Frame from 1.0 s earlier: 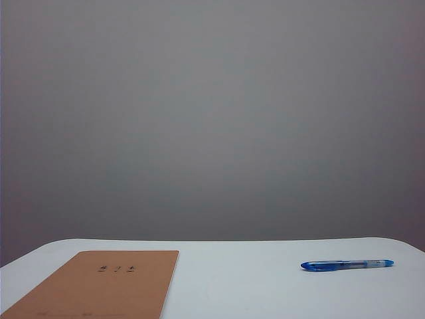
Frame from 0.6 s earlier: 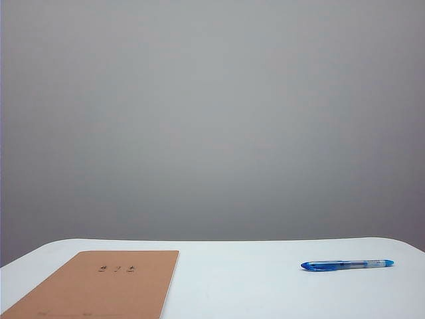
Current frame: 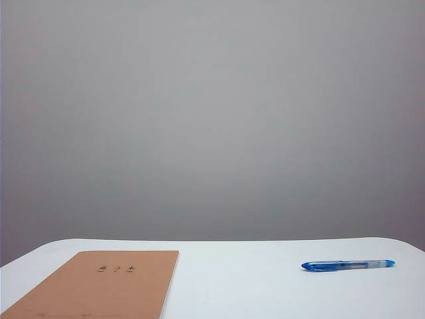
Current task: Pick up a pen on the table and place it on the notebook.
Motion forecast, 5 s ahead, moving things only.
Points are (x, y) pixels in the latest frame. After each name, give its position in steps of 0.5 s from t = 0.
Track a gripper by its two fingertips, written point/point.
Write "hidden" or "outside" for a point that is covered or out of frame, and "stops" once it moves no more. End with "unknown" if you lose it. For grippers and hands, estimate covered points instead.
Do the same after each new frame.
blue pen: (347, 265) (347, 265) (347, 265) (347, 265) (347, 265) (347, 265) (347, 265) (345, 260) (296, 207) (182, 194) (122, 220)
robot's left gripper: outside (53, 22)/(53, 22) (117, 58)/(117, 58) (153, 90)/(153, 90) (151, 106)/(151, 106) (153, 105)/(153, 105) (154, 103)/(154, 103) (154, 103)/(154, 103) (140, 95)/(140, 95) (69, 71)/(69, 71) (29, 47)/(29, 47)
robot's right gripper: outside outside (348, 123)/(348, 123) (336, 189)/(336, 189) (347, 210)/(346, 209) (362, 232)/(352, 222) (353, 267)/(344, 258) (350, 266)/(350, 265) (302, 209)/(302, 209) (176, 192)/(177, 192) (111, 228)/(112, 228)

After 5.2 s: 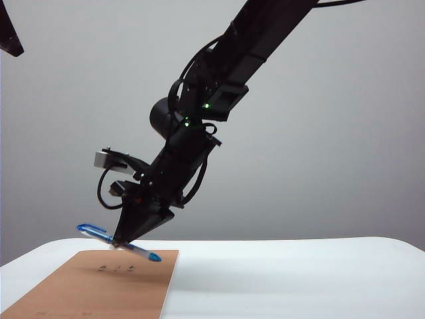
blue pen: (119, 243) (111, 268) (116, 274) stops
robot's left gripper: (20, 56)/(20, 56) (22, 56)/(22, 56) (22, 56)/(22, 56) (25, 53)/(25, 53) (21, 21)/(21, 21) outside outside outside outside outside outside
robot's right gripper: (113, 245)/(115, 245) (106, 283)/(107, 283) (80, 282)/(119, 277) (135, 198)/(169, 201) (239, 61)/(239, 61) outside (407, 1)/(407, 1) outside outside outside outside

